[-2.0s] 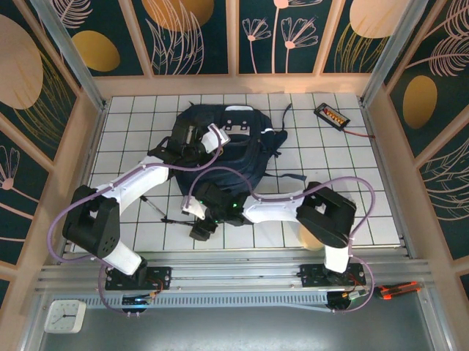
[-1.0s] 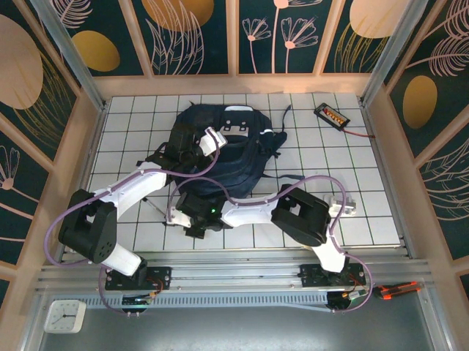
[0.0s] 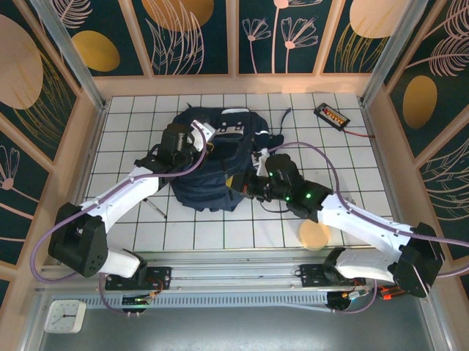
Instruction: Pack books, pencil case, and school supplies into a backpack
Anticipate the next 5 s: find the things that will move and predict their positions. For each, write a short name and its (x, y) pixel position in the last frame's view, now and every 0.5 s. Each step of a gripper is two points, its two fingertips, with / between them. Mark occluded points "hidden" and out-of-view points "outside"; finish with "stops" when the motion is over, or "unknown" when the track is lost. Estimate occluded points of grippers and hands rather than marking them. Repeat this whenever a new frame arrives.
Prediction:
navy blue backpack: (218, 156) (214, 157) (211, 158) (211, 155) (212, 151) (210, 147) (208, 146) (207, 146) stops
white pen with black cap: (154, 207) (154, 207) (154, 207) (154, 207) (154, 207) (154, 207) (154, 207) (164, 210) (204, 189) (233, 164) (233, 152)
robot's left gripper: (209, 141)/(210, 142) (211, 150)/(212, 151) (213, 148)/(214, 149) (221, 139)/(221, 140) (226, 134)/(227, 134) (222, 131)/(222, 131) (217, 133)/(217, 133) (214, 133)/(214, 133) (214, 131)/(214, 132) (211, 134)/(212, 134) (218, 138)/(218, 139)
robot's right gripper: (228, 179)/(228, 179) (228, 161)/(228, 161) (214, 145)/(218, 149) (226, 136)/(240, 147) (196, 191)/(214, 176) (159, 226)/(171, 206) (152, 216)/(162, 200) (166, 213)/(167, 211) (205, 204)/(206, 203) (238, 160)/(239, 160) (224, 141)/(224, 141)

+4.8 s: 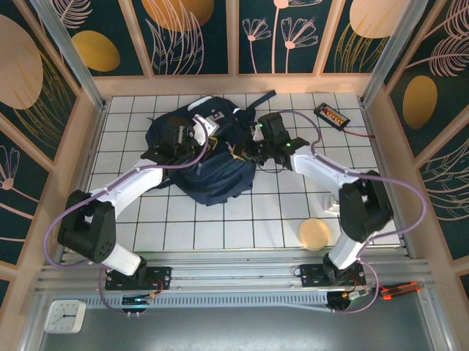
navy blue backpack: (204, 148) (205, 148) (217, 156) (222, 159) (222, 159) (223, 158) (227, 155) (230, 153) (229, 151) (226, 150) (223, 149)
robot's left gripper: (215, 137)/(215, 137) (215, 133)/(216, 133) (223, 132)/(231, 138) (199, 133)/(222, 144) (177, 180)/(195, 172) (193, 179)/(199, 174) (200, 174)/(200, 173) (202, 172)/(202, 171) (201, 170)/(201, 170) (196, 172)/(203, 164) (195, 170)/(201, 160)
robot's right gripper: (232, 150)/(233, 150) (214, 134)/(223, 141) (241, 134)/(259, 142) (235, 153)/(253, 159) (236, 148)/(255, 158) (236, 151)/(252, 160) (229, 131)/(239, 136) (233, 128)/(234, 128) (219, 120)/(220, 120) (238, 132)/(240, 133) (234, 159)/(246, 160)

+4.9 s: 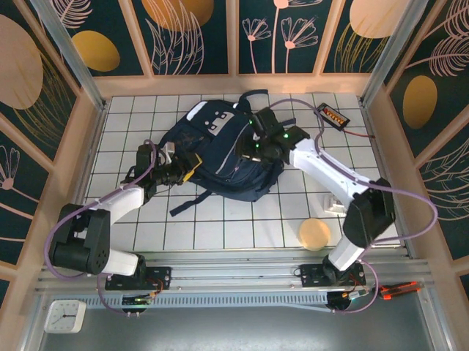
navy blue backpack: (224, 149) (222, 149) (221, 149) (221, 149) (220, 147) (218, 144) stops
robot's left gripper: (194, 169)/(201, 160) (195, 168)/(202, 158) (195, 168)/(202, 158) (195, 170)/(202, 159) (194, 171)/(202, 161) (194, 172)/(202, 162) (194, 170)/(201, 159) (206, 187)/(214, 170) (182, 152)/(204, 151) (178, 147)/(200, 157) (184, 146)/(201, 167)
robot's right gripper: (238, 150)/(250, 152) (229, 172)/(239, 171) (229, 175)/(238, 174) (231, 184)/(240, 183) (228, 178)/(237, 176) (229, 173)/(235, 173) (232, 168)/(233, 168) (230, 162)/(242, 165) (233, 136)/(244, 141) (240, 143)/(240, 143) (232, 122)/(232, 122)

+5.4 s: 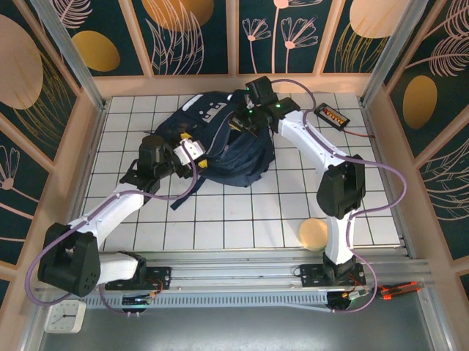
navy blue backpack: (220, 139) (220, 139) (220, 139) (221, 140) (220, 140) (218, 140) (217, 140) (216, 140) (214, 139) (209, 137) (206, 137)
robot's left gripper: (192, 138)/(206, 159) (200, 144)/(210, 162) (207, 150)/(210, 156) (209, 150)/(210, 151) (214, 143)/(214, 143) (208, 151)/(209, 151) (205, 150)/(205, 150) (204, 151)/(204, 151) (197, 152)/(203, 157) (189, 183)/(195, 164) (201, 173)/(200, 168)
robot's right gripper: (231, 120)/(231, 120) (230, 118)/(230, 118) (228, 119)/(228, 119) (227, 117)/(231, 120) (232, 142)/(245, 146) (229, 158)/(240, 158) (229, 166)/(238, 165) (229, 167)/(237, 166) (232, 164)/(232, 164) (223, 160)/(224, 160) (206, 158)/(207, 158)

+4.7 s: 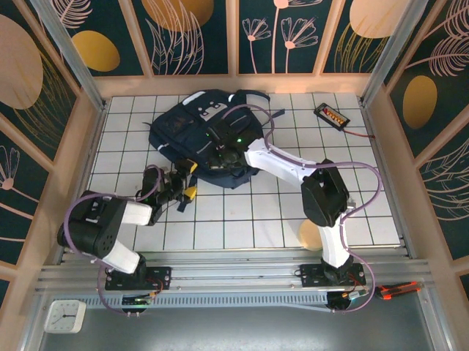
navy blue backpack: (207, 137) (205, 138) (202, 138) (199, 138) (198, 134) (196, 131) (194, 130) (193, 129) (192, 127) (194, 127) (203, 137)
robot's left gripper: (197, 186)/(197, 165) (197, 173)/(197, 172) (185, 170)/(185, 169) (184, 166)/(184, 165) (182, 150)/(182, 150) (184, 141)/(183, 140) (173, 143)/(173, 142) (172, 136)/(172, 136) (176, 129)/(175, 129) (184, 129)/(184, 128) (192, 153)/(192, 153)
robot's right gripper: (215, 159)/(215, 159) (210, 161)/(210, 161) (242, 147)/(242, 147) (196, 151)/(210, 150) (190, 143)/(204, 142) (194, 137)/(203, 134) (241, 133)/(242, 133) (208, 122)/(217, 121) (188, 127)/(201, 125) (202, 117)/(214, 119) (216, 115)/(216, 115)

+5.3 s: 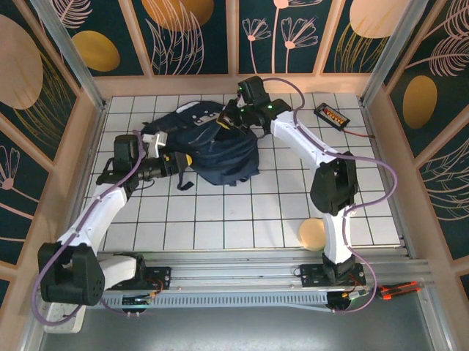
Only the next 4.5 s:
navy blue backpack: (207, 140) (217, 142) (218, 143) (217, 143) (216, 145) (216, 146) stops
robot's left gripper: (183, 161)/(191, 158) (192, 137)/(210, 155) (199, 141)/(212, 159) (206, 135)/(216, 147) (202, 142)/(216, 161) (199, 147)/(212, 164) (203, 140)/(215, 158) (203, 147)/(215, 164) (211, 153)/(212, 153) (210, 150)/(210, 150)
robot's right gripper: (219, 118)/(219, 118) (225, 120)/(225, 120) (225, 119)/(225, 119) (223, 119)/(223, 119) (218, 117)/(219, 117) (217, 119)/(217, 119) (219, 123)/(219, 123) (217, 123)/(217, 124) (217, 122)/(218, 122) (227, 127)/(240, 126)

